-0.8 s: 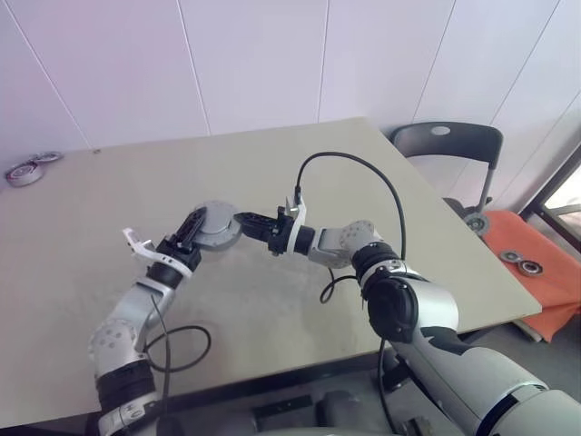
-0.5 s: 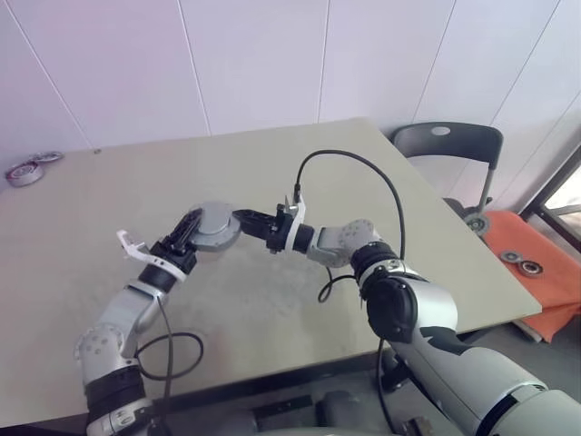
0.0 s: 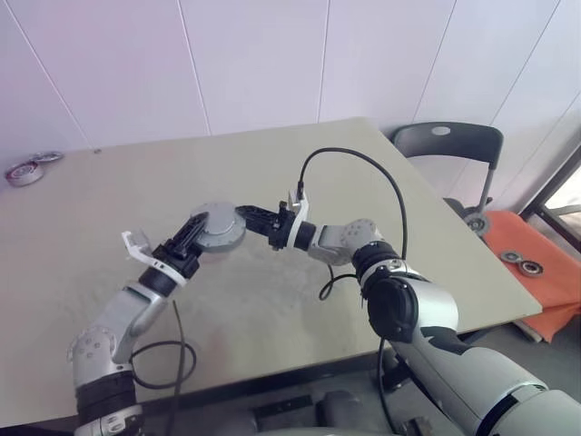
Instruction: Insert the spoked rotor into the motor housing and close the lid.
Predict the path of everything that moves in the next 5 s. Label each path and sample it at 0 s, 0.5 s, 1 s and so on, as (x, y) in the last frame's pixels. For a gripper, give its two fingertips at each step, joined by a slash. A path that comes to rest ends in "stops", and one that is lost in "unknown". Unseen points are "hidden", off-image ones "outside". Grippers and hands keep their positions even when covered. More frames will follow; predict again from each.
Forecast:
round silver motor housing: (218, 227) (219, 230) (235, 234) (239, 235) (205, 236) (152, 238) (102, 239) (91, 244) (81, 249) (78, 252) (77, 256)
left gripper: (208, 213)/(205, 232) (209, 216)/(207, 235) (226, 221)/(222, 241) (231, 221)/(226, 241) (198, 223)/(195, 243) (144, 226)/(144, 247) (94, 228)/(97, 249) (85, 232)/(88, 252) (76, 236)/(80, 256) (71, 237)/(69, 255) (61, 237)/(47, 250)
right gripper: (235, 209)/(241, 224) (235, 210)/(241, 226) (235, 206)/(241, 223) (235, 205)/(241, 221) (234, 208)/(240, 223) (233, 211)/(240, 226) (232, 216)/(239, 230) (235, 217)/(242, 230) (238, 217)/(245, 231) (239, 218)/(246, 231) (240, 221)/(248, 233)

